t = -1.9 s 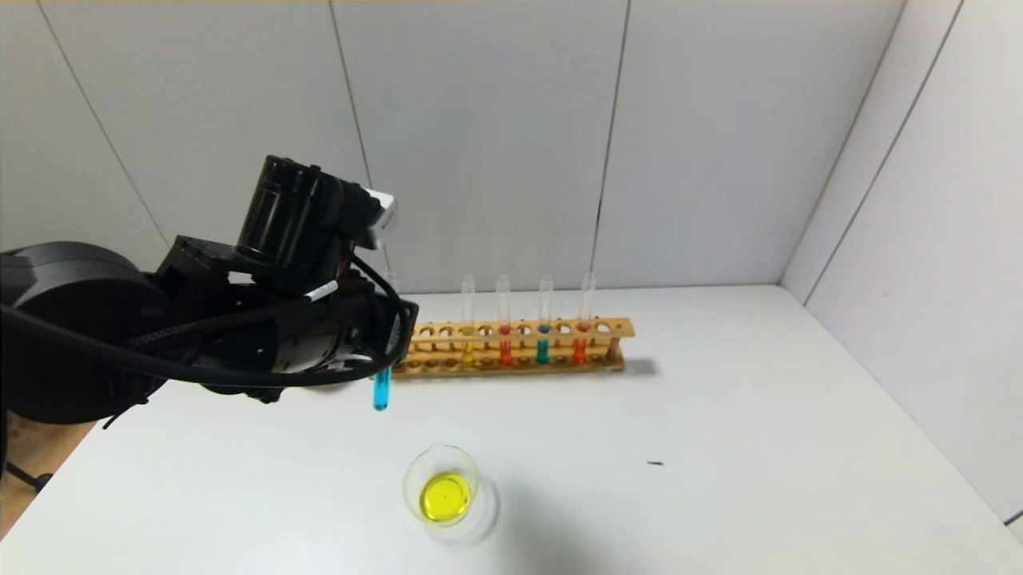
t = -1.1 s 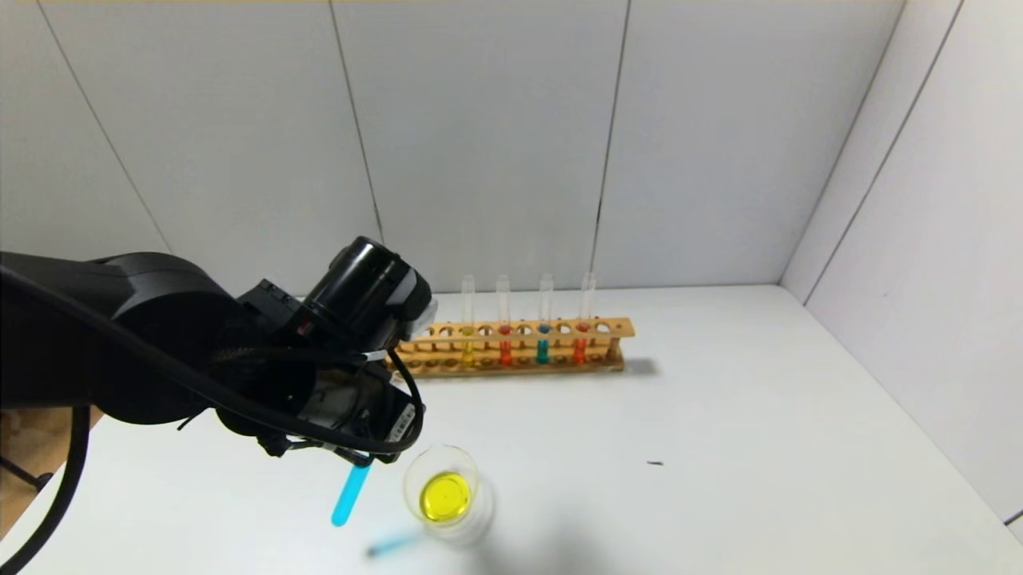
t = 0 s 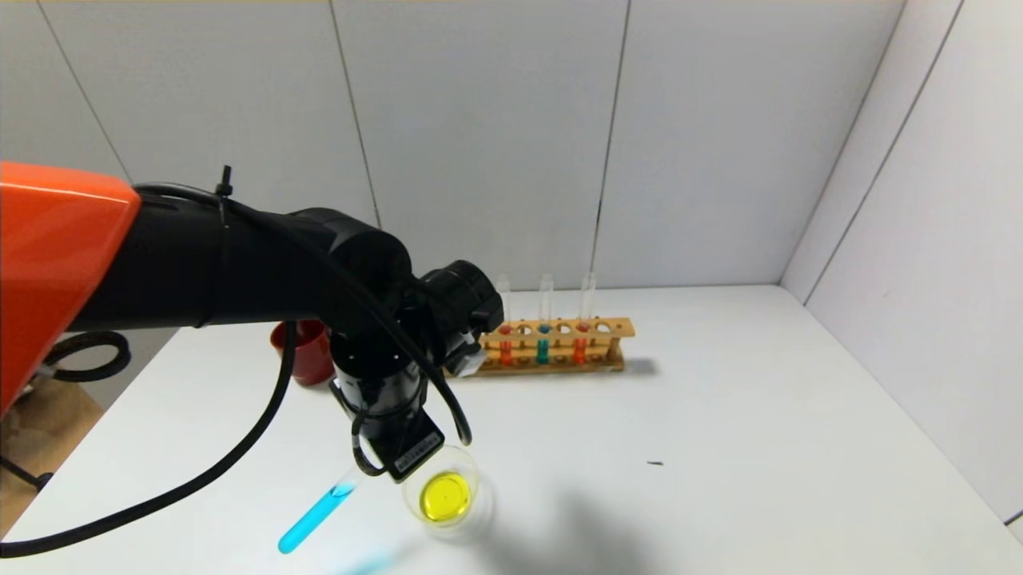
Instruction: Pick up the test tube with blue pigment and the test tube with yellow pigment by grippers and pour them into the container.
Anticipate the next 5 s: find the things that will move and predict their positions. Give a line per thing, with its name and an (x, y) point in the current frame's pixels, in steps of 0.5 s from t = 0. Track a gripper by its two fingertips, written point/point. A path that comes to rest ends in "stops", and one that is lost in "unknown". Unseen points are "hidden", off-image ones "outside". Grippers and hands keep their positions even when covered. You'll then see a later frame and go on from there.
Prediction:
test tube with blue pigment: (355, 479) (349, 483) (344, 487) (339, 490) (341, 492) (343, 496) (344, 493) (344, 484) hidden hidden hidden
robot's left gripper: (389, 437)/(397, 448) (390, 447)/(396, 458) (378, 454)/(383, 466) (382, 458)/(387, 470) (386, 460)/(390, 473) (387, 466)/(390, 478) (388, 468)/(391, 481) (387, 461)/(389, 474) (382, 455)/(384, 468) (399, 459)/(400, 472) (401, 450)/(401, 463)

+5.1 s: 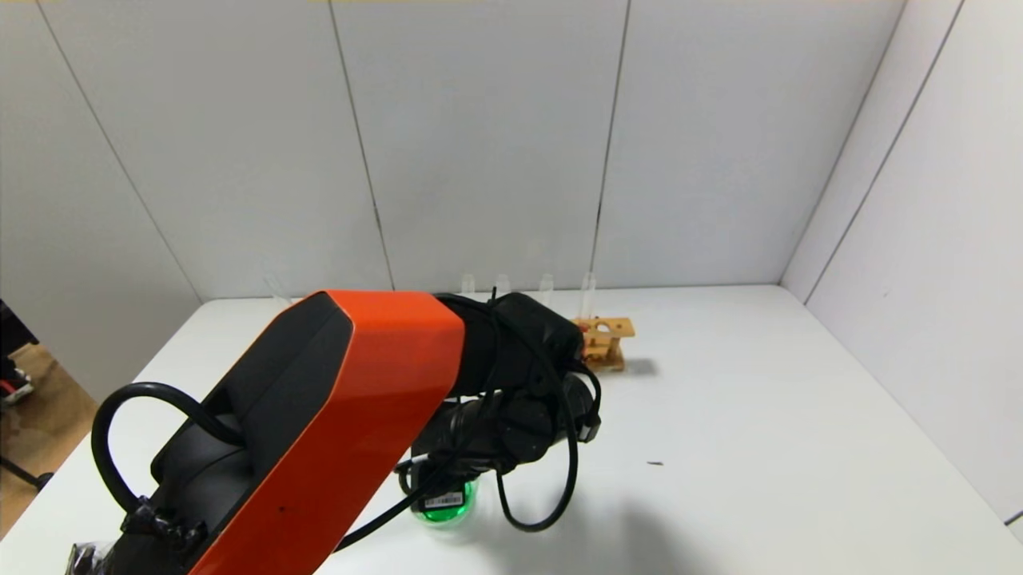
test tube with blue pigment: hidden hidden hidden hidden hidden (300, 436) (254, 396) (252, 336) (256, 307) (261, 301) (271, 306)
robot's left gripper: (402, 451)/(401, 464) (389, 452)/(388, 466) (390, 453)/(389, 467) (390, 455)/(389, 469) (392, 443)/(392, 457) (355, 407)/(361, 421) (293, 336)/(304, 345) (262, 290)/(276, 293) (234, 248)/(247, 245) (242, 259)/(253, 256) (253, 248)/(263, 244)

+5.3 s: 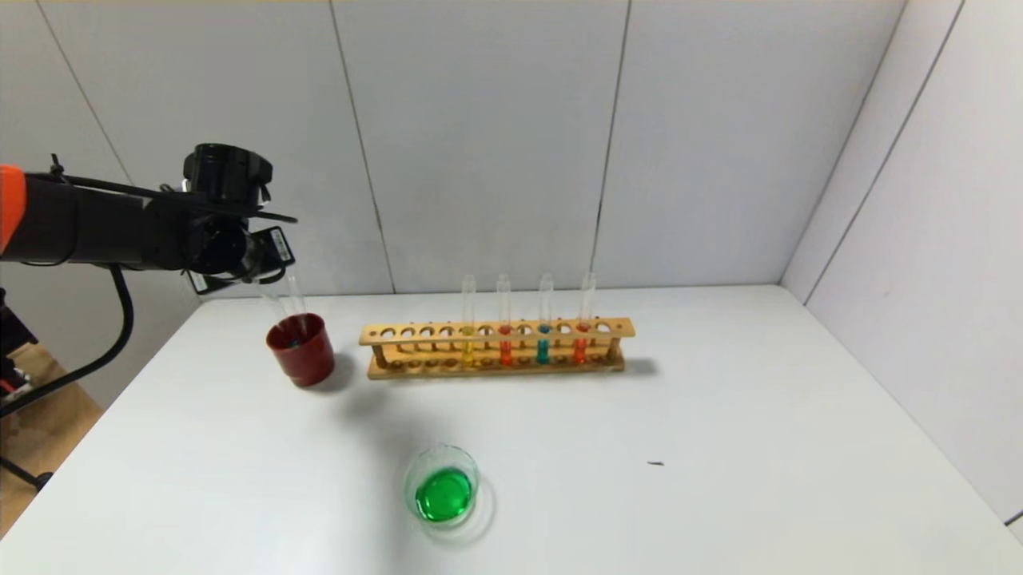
robot's left gripper: (253, 268)/(263, 264) (253, 288)/(263, 284) (255, 301)/(269, 296) (234, 305)/(291, 286) (226, 298)/(303, 277) (183, 302)/(277, 289) (18, 319)/(150, 318) outside outside outside outside

